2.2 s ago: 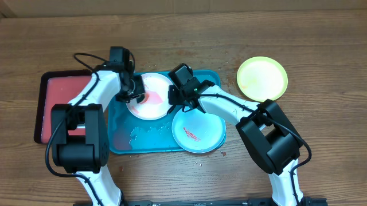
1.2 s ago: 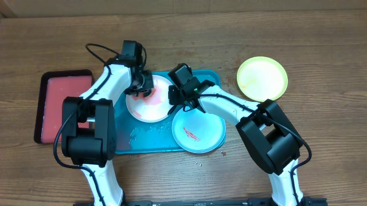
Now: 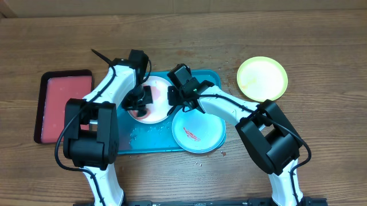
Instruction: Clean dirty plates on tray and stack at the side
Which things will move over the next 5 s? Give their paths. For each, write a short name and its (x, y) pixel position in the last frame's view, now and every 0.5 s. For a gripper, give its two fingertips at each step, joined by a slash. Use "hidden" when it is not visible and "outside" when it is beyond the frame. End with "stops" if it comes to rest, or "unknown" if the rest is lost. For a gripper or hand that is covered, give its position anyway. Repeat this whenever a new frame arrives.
white plate: (150, 100) (149, 99) (136, 93) (146, 74) (157, 80) (157, 53) (219, 49) (256, 62) (261, 75) stops
dark green sponge: (141, 109) (115, 90) (67, 95) (42, 110) (48, 110) stops
robot's left gripper: (139, 108)/(140, 108) (114, 89)/(114, 89) (57, 90)/(58, 90) (40, 108)/(40, 108) (44, 108)/(44, 107) stops
robot's right gripper: (176, 95)/(176, 95) (175, 94)/(175, 94) (158, 79)/(158, 79) (152, 64)/(152, 64) (160, 72)/(160, 72) (174, 46)/(174, 46) (244, 47)/(244, 47) (286, 71)/(286, 71) (286, 81)/(291, 83) (252, 77)/(271, 80) (212, 92)/(224, 84)

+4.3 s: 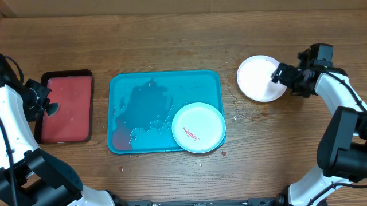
light blue plate: (198, 128) (198, 128) (198, 128) (198, 128) (197, 127) (188, 118) (172, 106) (161, 107) (162, 108) (164, 108) (165, 108)
dark green sponge: (49, 108) (49, 108) (49, 108) (49, 108) (49, 107) (55, 103) (79, 92) (106, 83) (114, 84) (130, 89) (147, 94)
robot's left gripper: (45, 105)/(45, 105) (45, 105)/(45, 105) (45, 105)/(45, 105) (45, 105)/(45, 105) (46, 104)/(46, 104) (48, 103)/(48, 103) (82, 84)/(82, 83) (109, 76)/(109, 76) (111, 76)/(111, 76) (132, 82)/(132, 82) (150, 88)/(150, 88)
robot's right gripper: (271, 76)/(293, 86) (221, 85)/(238, 79) (206, 101)/(216, 93) (204, 110)/(210, 104) (210, 112)/(214, 108) (208, 101)/(208, 101) (187, 90)/(187, 90) (182, 98)/(187, 97) (186, 101)/(188, 101) (178, 99)/(194, 97) (190, 102)/(193, 101)

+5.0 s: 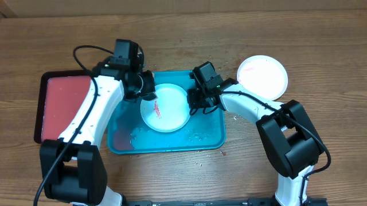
dark green sponge: (147, 94) (165, 100) (160, 103) (155, 107) (149, 105) (172, 101) (164, 97) (155, 88) (168, 84) (163, 86) (157, 88)
robot's left gripper: (150, 88)/(150, 88) (167, 94)/(168, 94) (173, 107)/(173, 107) (163, 106)/(163, 106) (146, 102)/(146, 102) (182, 95)/(182, 95) (162, 92)/(162, 92) (152, 82)/(152, 82) (173, 77)/(173, 77) (159, 79)/(159, 79) (147, 79)/(147, 79)

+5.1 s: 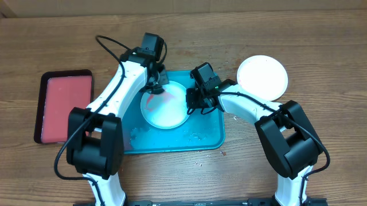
light blue plate: (165, 105) (165, 105) (164, 105) (161, 105) (151, 99) (159, 85) (158, 82) (160, 89) (160, 66) (202, 72) (247, 53)
dark green sponge: (155, 88) (144, 86) (132, 85) (110, 85) (63, 96) (65, 105) stops
robot's left gripper: (155, 82)/(155, 82) (170, 105)/(170, 105) (137, 102)/(137, 102) (105, 75)/(105, 75) (56, 93)/(57, 93) (65, 103)/(65, 102) (65, 104)/(69, 99) (50, 101)/(68, 77) stops
robot's right gripper: (191, 101)/(191, 101) (191, 102)/(191, 102) (189, 102)/(189, 102) (188, 100)/(188, 100) (172, 85)/(172, 85) (181, 75)/(181, 75) (174, 74)/(174, 74) (166, 69)/(166, 69) (176, 59)/(176, 59) (222, 66)/(222, 66) (276, 62)/(276, 62)

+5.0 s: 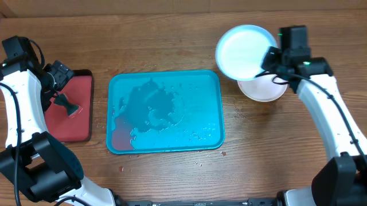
light blue plate: (247, 53) (257, 71) (262, 78) stops
robot's right gripper: (276, 62)/(276, 62) (291, 81)/(294, 83) (275, 83)/(297, 99) (269, 99)/(296, 113) (255, 104)/(282, 116) (255, 100)/(283, 112) (259, 109)/(283, 114) (263, 117)/(287, 118) (268, 113)/(292, 114) (266, 115)/(292, 115) (266, 115)/(292, 115)

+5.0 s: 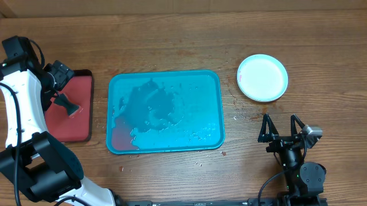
robot's left gripper: (51, 100)/(69, 77) (50, 102)/(69, 79) (49, 100)/(70, 77) (87, 95)/(116, 86) (98, 110)/(127, 107) (102, 118)/(131, 117) (100, 121)/(130, 120) stops

